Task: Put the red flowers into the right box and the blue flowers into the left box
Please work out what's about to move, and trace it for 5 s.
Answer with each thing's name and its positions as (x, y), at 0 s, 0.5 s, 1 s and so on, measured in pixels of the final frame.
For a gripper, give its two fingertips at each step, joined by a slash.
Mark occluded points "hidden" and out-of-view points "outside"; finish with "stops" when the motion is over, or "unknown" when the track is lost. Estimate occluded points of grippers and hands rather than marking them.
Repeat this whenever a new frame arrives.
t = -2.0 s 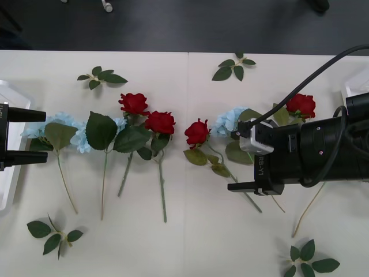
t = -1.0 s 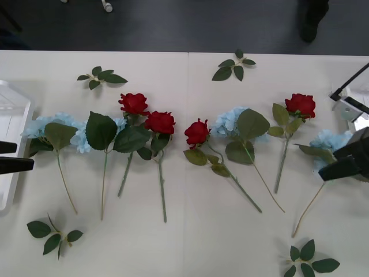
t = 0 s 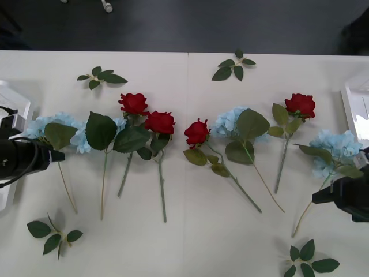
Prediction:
blue hydrangea: (56, 141) (56, 141) (56, 141) (56, 142) (40, 125) hidden hidden hidden (5, 106) stops
blue hydrangea: (332, 163) (332, 163) (332, 163) (332, 163) (332, 163) (329, 161) (327, 142) (324, 119) (307, 67) (276, 46) (159, 52)
robot's left gripper: (61, 157)/(30, 166) (72, 158)/(44, 169) (77, 166)/(50, 175) (63, 171)/(61, 172) (54, 159)/(54, 159) outside outside outside outside outside (41, 132)/(25, 130)
robot's right gripper: (317, 200)/(352, 217) (310, 202)/(344, 215) (303, 196)/(335, 209) (306, 191)/(337, 205) (304, 189)/(335, 201) (311, 196)/(315, 198) (310, 191)/(310, 191) (310, 169)/(310, 169) (307, 136)/(307, 136) (264, 109)/(265, 109) (174, 103)/(174, 103)

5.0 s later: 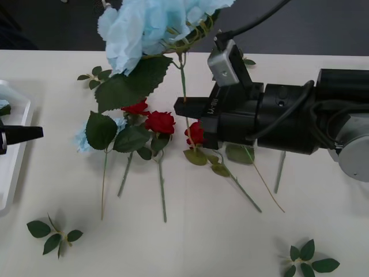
blue hydrangea: (159, 52) (55, 52) (48, 52) (45, 51) (45, 50) (48, 47) (52, 42) (16, 43) hidden hidden hidden
robot's left gripper: (41, 132)/(25, 130) (75, 164)/(69, 133) (93, 175)/(93, 139) (109, 172)/(108, 137) (120, 153)/(119, 140) (122, 148)/(122, 147) (121, 147)/(121, 147) (69, 146)/(69, 145) outside outside outside
robot's right gripper: (174, 103)/(174, 103) (90, 107)/(90, 107) (78, 109)/(78, 109) (78, 109)/(78, 109) (78, 109)/(78, 109) (77, 110)/(79, 107) (66, 129)/(90, 91) (65, 130)/(93, 89) (131, 122)/(152, 89) (217, 136)/(235, 118) (229, 125)/(264, 129)

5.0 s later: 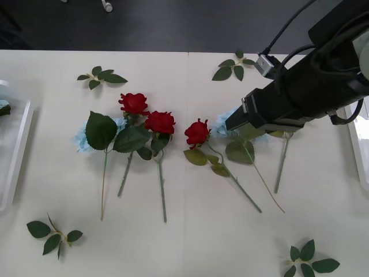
blue hydrangea: (107, 144) (107, 144) (107, 144) (107, 144) (107, 144) (107, 144) (108, 145) (108, 148) (107, 150) (60, 136) (13, 121)
red rose: (291, 125) (291, 125) (291, 125) (291, 125) (291, 125) (291, 125) (291, 125) (302, 112) (314, 99) hidden hidden
robot's left gripper: outside outside outside (43, 158)/(12, 162) (82, 159)/(48, 162) (106, 168)/(73, 169) (112, 172)/(81, 171) (110, 176)/(87, 176) (97, 178)/(97, 178) (83, 157)/(83, 157) outside
robot's right gripper: (229, 125)/(264, 129) (237, 125)/(271, 143) (277, 126)/(307, 148) (288, 143)/(319, 161) (280, 146)/(309, 160) (278, 149)/(307, 159) (278, 152)/(298, 158) (288, 155)/(288, 155) (307, 134)/(307, 134) (367, 120)/(367, 120) outside

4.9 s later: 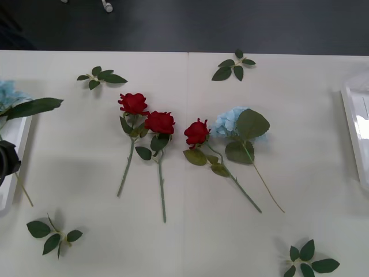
blue hydrangea: (244, 140) (244, 140) (244, 140) (244, 140) (244, 140) (244, 140) (244, 140) (244, 140) (244, 140) (244, 139) (256, 137)
robot's left gripper: (13, 156)/(13, 156) outside outside outside outside (42, 159)/(7, 168) (94, 155)/(59, 157) (123, 138)/(91, 141) (136, 136)/(107, 135) (142, 144)/(114, 142) (129, 143)/(126, 143)
robot's right gripper: outside outside outside outside outside (340, 127)/outside (276, 156)/(307, 155) (250, 170)/(279, 168) (245, 168)/(271, 169) (252, 169)/(266, 169) (257, 169)/(257, 169)

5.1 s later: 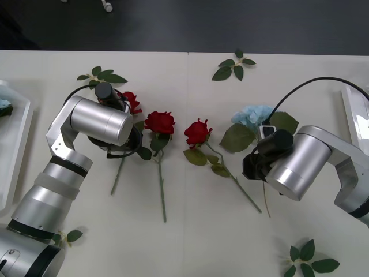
blue hydrangea: (259, 136) (278, 120) (296, 119) (299, 123) stops
red rose: (127, 125) (114, 103) (92, 82) (100, 76) (104, 72) (118, 64) stops
robot's left gripper: (128, 143)/(127, 143) (118, 123)/(118, 123) (101, 115)/(101, 115) (113, 121)/(113, 121) (120, 125)/(120, 125) (148, 117)/(148, 116) (151, 115)/(151, 114) stops
robot's right gripper: (257, 169)/(257, 169) (276, 153)/(276, 153) (302, 150)/(302, 150) (294, 147)/(314, 145) (284, 137)/(307, 136) (289, 125)/(309, 112) (273, 160)/(290, 143) (227, 165)/(243, 144) (180, 147)/(197, 127) (157, 160)/(173, 137) (136, 151)/(153, 127)

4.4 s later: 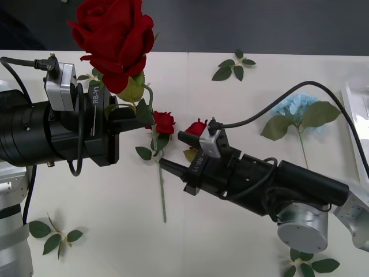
red rose: (121, 62) (120, 62) (119, 62) (119, 61) (155, 48) (190, 35) (245, 26) (326, 36) hidden hidden hidden
robot's left gripper: (151, 115)/(151, 114) (151, 115)/(151, 114) (151, 115)/(151, 114) (152, 117)/(151, 112) (153, 141)/(150, 91) (152, 140)/(147, 93) (140, 130)/(127, 102) (129, 145)/(103, 128) (150, 152)/(119, 148) (164, 144)/(134, 147) (163, 151)/(133, 154)
robot's right gripper: (160, 158)/(176, 136) (141, 154)/(158, 131) (134, 141)/(146, 125) (140, 138)/(140, 138) (140, 138)/(141, 137) (175, 113)/(175, 112) (216, 53)/(216, 53) (297, 58)/(297, 58) outside outside outside

